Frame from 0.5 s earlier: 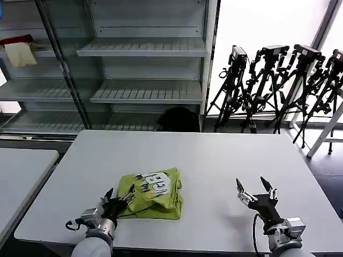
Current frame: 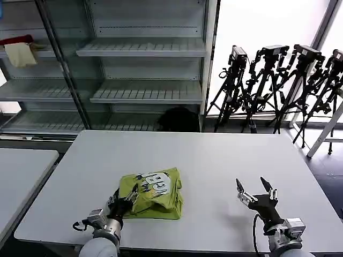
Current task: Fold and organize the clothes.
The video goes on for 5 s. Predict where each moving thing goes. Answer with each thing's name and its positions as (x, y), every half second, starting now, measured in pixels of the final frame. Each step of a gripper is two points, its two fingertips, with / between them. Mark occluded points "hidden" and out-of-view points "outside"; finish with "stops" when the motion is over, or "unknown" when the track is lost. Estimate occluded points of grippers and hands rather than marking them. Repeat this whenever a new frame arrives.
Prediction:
folded lime green T-shirt: (151, 194) (147, 193) (143, 192) (106, 180) (105, 176) (133, 179) (163, 175) (174, 177) (178, 178) stops
robot's left gripper: (128, 185)/(128, 185) (130, 185)/(130, 185) (127, 182)/(127, 182) (91, 168)/(91, 168) (88, 150)/(88, 150) (156, 170)/(156, 170) (177, 154)/(195, 162) (180, 138)/(200, 145) (152, 150)/(173, 158) (139, 166)/(160, 173) (136, 171)/(157, 178)
robot's right gripper: (239, 177)/(260, 176) (239, 177)/(259, 175) (239, 176)/(259, 174) (237, 175)/(258, 173) (239, 175)/(260, 173) (237, 175)/(258, 173) (234, 175)/(255, 173) (228, 176)/(248, 173) (213, 177)/(231, 174) (205, 172)/(220, 173) (204, 170)/(207, 170)

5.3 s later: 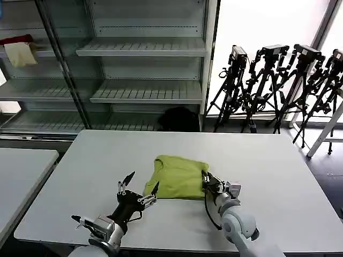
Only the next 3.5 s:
folded lime green T-shirt: (178, 178) (189, 176) (200, 174) (204, 174) stops
robot's left gripper: (136, 172)/(157, 180) (135, 173)/(156, 181) (134, 174)/(155, 181) (134, 176)/(156, 183) (131, 181)/(154, 188) (124, 189)/(147, 194) (123, 191)/(145, 196) (121, 192)/(143, 196)
robot's right gripper: (205, 170)/(205, 170) (211, 161)/(211, 161) (220, 165)/(237, 162) (239, 162)/(256, 157) (261, 177)/(285, 176) (272, 199)/(299, 200) (275, 207)/(302, 208) (272, 209)/(299, 210)

